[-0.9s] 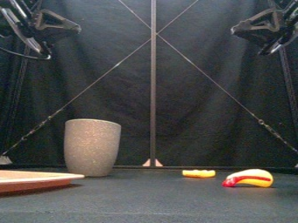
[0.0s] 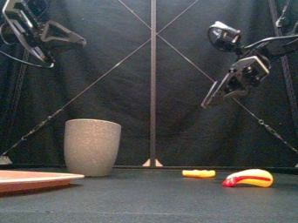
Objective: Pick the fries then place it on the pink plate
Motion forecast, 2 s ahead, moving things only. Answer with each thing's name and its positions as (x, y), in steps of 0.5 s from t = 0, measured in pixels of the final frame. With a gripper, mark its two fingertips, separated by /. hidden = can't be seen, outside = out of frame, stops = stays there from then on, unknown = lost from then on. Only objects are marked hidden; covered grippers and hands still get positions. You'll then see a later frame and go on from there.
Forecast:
left gripper: (86, 42)/(84, 45) (85, 46)/(83, 49) (85, 50)/(83, 53) (84, 53)/(82, 57) (85, 55)/(83, 58)
right gripper: (203, 106)/(205, 108) (208, 121)/(206, 122) (213, 137)/(206, 137) (215, 151)/(204, 151) (207, 161)/(194, 161)

